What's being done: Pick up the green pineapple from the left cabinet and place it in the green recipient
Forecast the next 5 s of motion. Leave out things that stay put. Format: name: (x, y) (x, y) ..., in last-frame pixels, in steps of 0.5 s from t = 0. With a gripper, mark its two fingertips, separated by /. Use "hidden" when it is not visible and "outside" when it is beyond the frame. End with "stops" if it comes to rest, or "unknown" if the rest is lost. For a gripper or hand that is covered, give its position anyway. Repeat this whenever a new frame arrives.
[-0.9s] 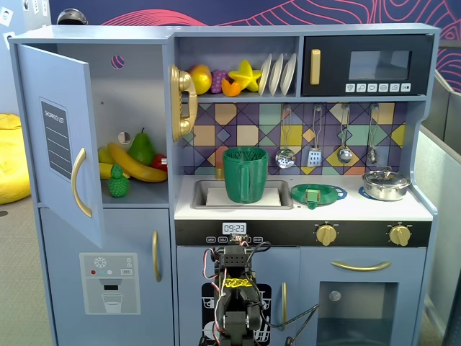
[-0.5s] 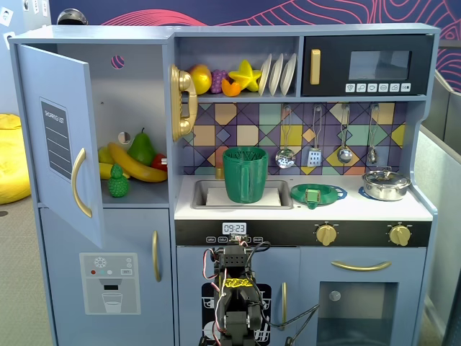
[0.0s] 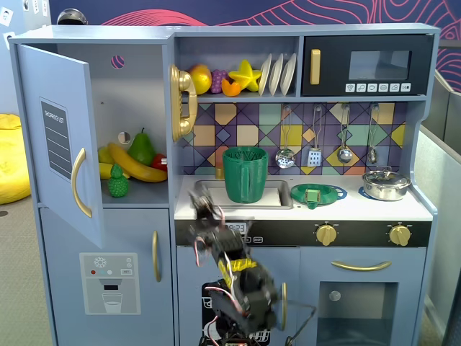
green toy pineapple: (117, 182) (117, 182) (117, 182) (117, 182) (117, 182) (117, 182) (117, 182) (117, 182) (119, 180) (151, 165) (202, 144)
gripper: (193, 224)/(193, 224) (153, 176)/(158, 174) (145, 173)/(163, 168) (138, 170)/(157, 164) (127, 169)/(146, 163) (122, 166)/(140, 160) (120, 163)/(137, 159) (118, 169)/(125, 167) (104, 167)/(110, 162) (160, 141)/(167, 137) (227, 116)/(235, 116)

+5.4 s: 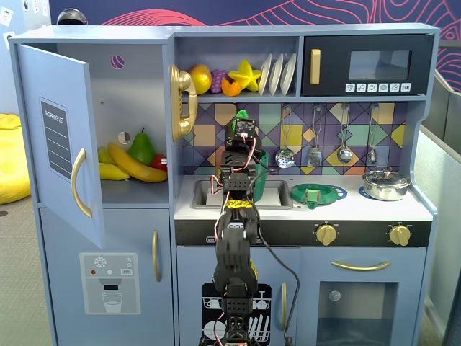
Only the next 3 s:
gripper: (241, 112)/(248, 113) (242, 120)/(251, 120) (242, 120)/(258, 121) (243, 177)/(259, 177) (247, 276)/(249, 276) (242, 304)/(245, 304) (236, 302)/(240, 302)

